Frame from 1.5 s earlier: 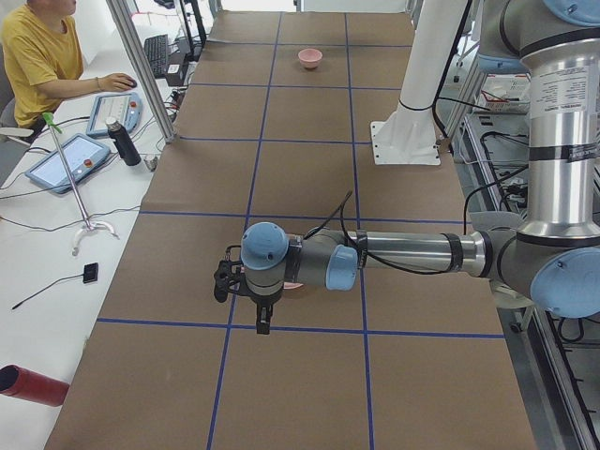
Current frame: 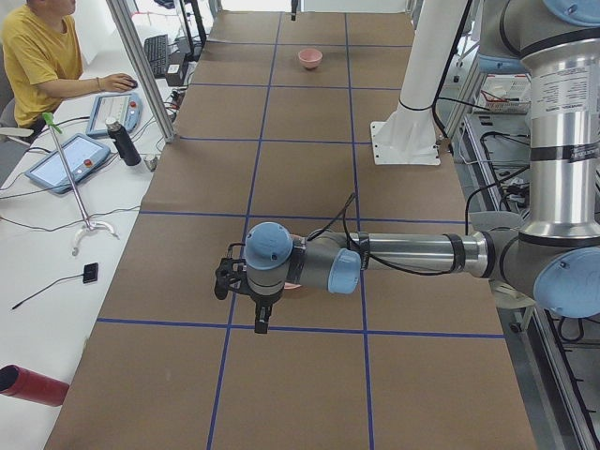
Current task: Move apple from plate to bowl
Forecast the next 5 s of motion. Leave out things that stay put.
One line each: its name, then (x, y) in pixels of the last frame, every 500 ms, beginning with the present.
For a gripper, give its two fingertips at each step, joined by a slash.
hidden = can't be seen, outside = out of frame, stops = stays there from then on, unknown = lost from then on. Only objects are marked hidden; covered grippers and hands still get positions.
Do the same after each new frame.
small pink bowl: (310, 58) (310, 58) (310, 58) (310, 58) (300, 78) (289, 99) (281, 118) (284, 125) (287, 133) stops
robot's left gripper: (262, 325)/(268, 291) (262, 326)/(268, 292) (262, 327)/(268, 292) (264, 328)/(270, 294) (265, 329)/(271, 294) (266, 329)/(271, 295) (266, 329)/(271, 295) (266, 329)/(271, 295) (265, 329)/(271, 294) (261, 325)/(267, 291) (248, 312)/(257, 279)
robot's right gripper: (293, 22)/(293, 16) (304, 44)/(304, 38) (309, 54)/(308, 48) (309, 56)/(309, 55) (300, 53)/(300, 53) (286, 74)/(286, 74) (286, 115)/(287, 115) (292, 128)/(292, 127) (292, 129)/(293, 127) (273, 106)/(280, 99) (258, 66)/(261, 58)

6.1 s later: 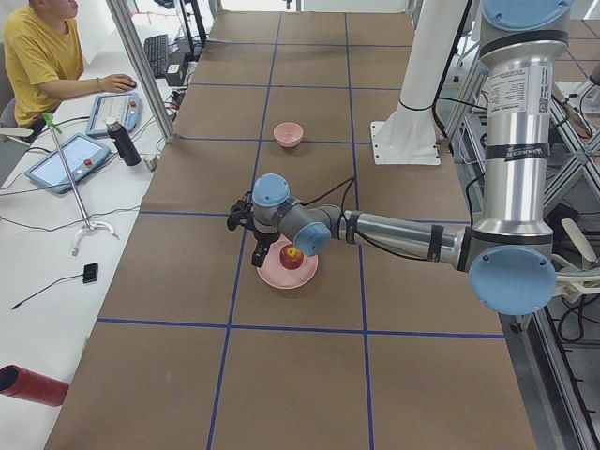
red apple: (292, 257) (292, 257) (292, 257) (292, 257) (292, 257) (283, 223) (273, 183) (278, 158) (285, 134) stops
robot's left gripper: (259, 264)/(270, 240) (270, 263)/(281, 240) (281, 265)/(292, 243) (288, 270)/(298, 249) (290, 271)/(299, 252) (283, 252)/(292, 234) (273, 196)/(278, 179) (285, 156)/(287, 142) (289, 136)/(289, 124) stops

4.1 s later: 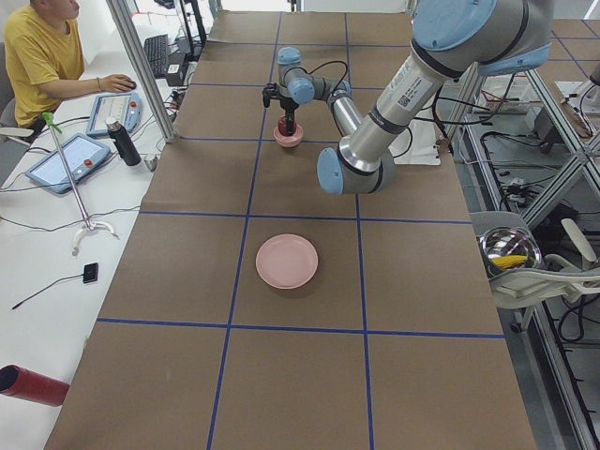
robot's left gripper: (290, 136)/(290, 124) (291, 138)/(292, 126) (290, 140)/(291, 126) (287, 138)/(288, 123) (274, 155)/(280, 141) (243, 205)/(255, 188) (239, 292)/(255, 265) (263, 334)/(276, 302) (259, 331)/(273, 298) stops

